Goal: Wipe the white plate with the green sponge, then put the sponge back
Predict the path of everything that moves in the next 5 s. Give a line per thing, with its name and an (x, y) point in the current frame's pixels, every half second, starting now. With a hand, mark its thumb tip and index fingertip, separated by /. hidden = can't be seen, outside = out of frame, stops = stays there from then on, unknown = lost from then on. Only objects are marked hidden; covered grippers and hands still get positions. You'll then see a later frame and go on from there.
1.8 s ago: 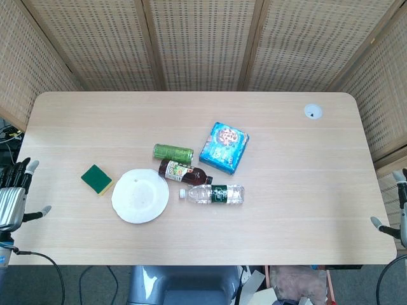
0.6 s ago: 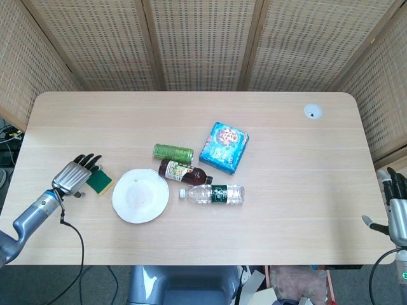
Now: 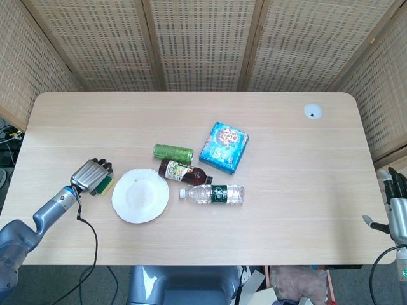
green and yellow sponge: (99, 180) (109, 179) (132, 184) (134, 180) (136, 179) (135, 181) (133, 183) (135, 186) (135, 182) (136, 184) (132, 179)
left robot hand: (97, 193)/(111, 173) (106, 191)/(118, 170) (128, 196)/(137, 172) (133, 192)/(139, 169) (136, 190)/(140, 168) (134, 192)/(140, 170) (132, 195)/(138, 172) (135, 196)/(140, 174) (134, 194)/(140, 171) (136, 194)/(141, 172) (134, 190)/(139, 168)

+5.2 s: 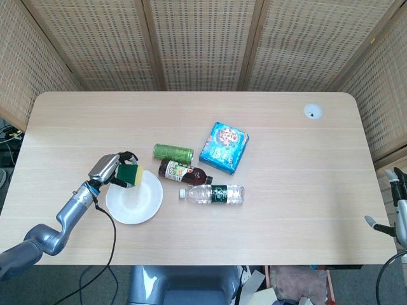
green and yellow sponge: (130, 175) (134, 184) (134, 181) (136, 181) (138, 184) (135, 180) (136, 182) (137, 181) (140, 180) (120, 167) (94, 162)
left robot hand: (131, 186)/(136, 163) (135, 195)/(140, 172) (136, 192)/(141, 170) (137, 192)/(142, 170) (140, 195)/(145, 173) (137, 191)/(141, 169) (139, 193)/(143, 171) (140, 192)/(144, 170) (142, 192)/(147, 169) (122, 179)/(125, 156) (96, 173)/(96, 148)

